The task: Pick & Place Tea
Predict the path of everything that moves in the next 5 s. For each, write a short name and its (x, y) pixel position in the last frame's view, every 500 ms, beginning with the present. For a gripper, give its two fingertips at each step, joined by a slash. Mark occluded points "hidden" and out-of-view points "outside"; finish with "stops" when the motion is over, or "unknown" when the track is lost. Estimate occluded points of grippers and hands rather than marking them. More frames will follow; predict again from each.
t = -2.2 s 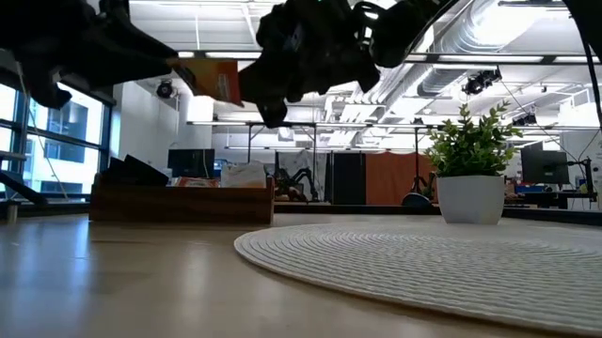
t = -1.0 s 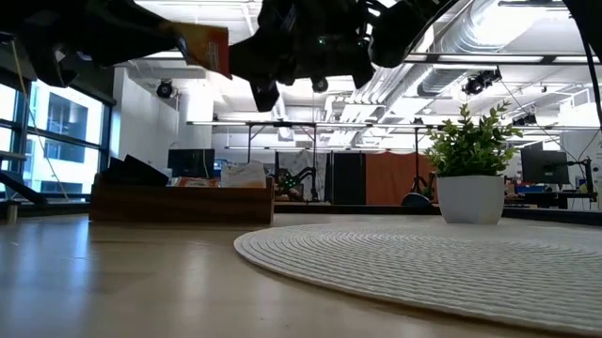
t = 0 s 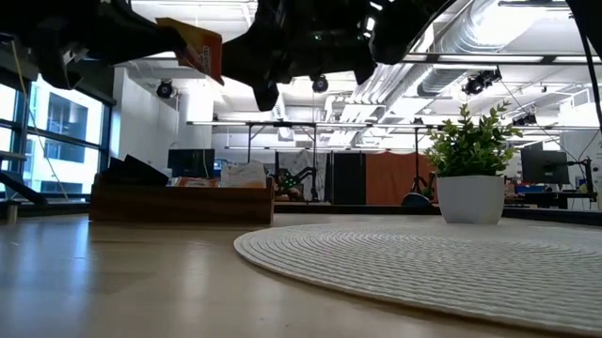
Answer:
orange tea packet: (196, 49) (198, 97) (200, 144) (191, 176) (188, 157) (187, 178) (189, 193) stops
robot's left gripper: (179, 39)/(179, 39) (183, 62)/(183, 62) (195, 119)/(195, 119) (187, 168)/(187, 168) (186, 142)/(186, 142) (187, 170)/(187, 170) (206, 161)/(203, 164) (175, 100)/(174, 98) (163, 50)/(160, 41) (157, 60)/(154, 52) (166, 76)/(162, 68)
robot's right gripper: (203, 56)/(203, 60) (230, 54)/(232, 65) (300, 95)/(299, 107) (308, 96)/(304, 106) (309, 99)/(305, 108) (308, 98)/(304, 107) (307, 97)/(303, 106) (329, 58)/(325, 67) (416, 16)/(406, 28) (497, 6)/(480, 19) (490, 39)/(475, 50)

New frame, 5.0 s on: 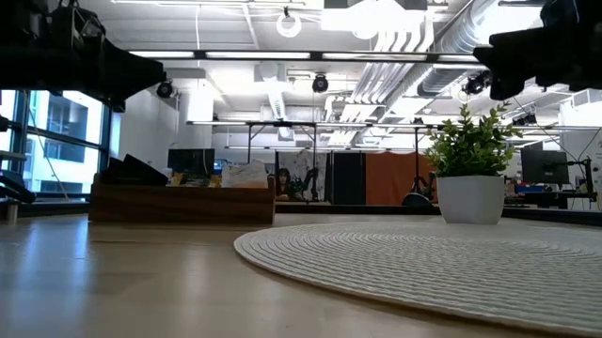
robot's left gripper: (166, 76)/(162, 68) (162, 104)/(157, 96) stops

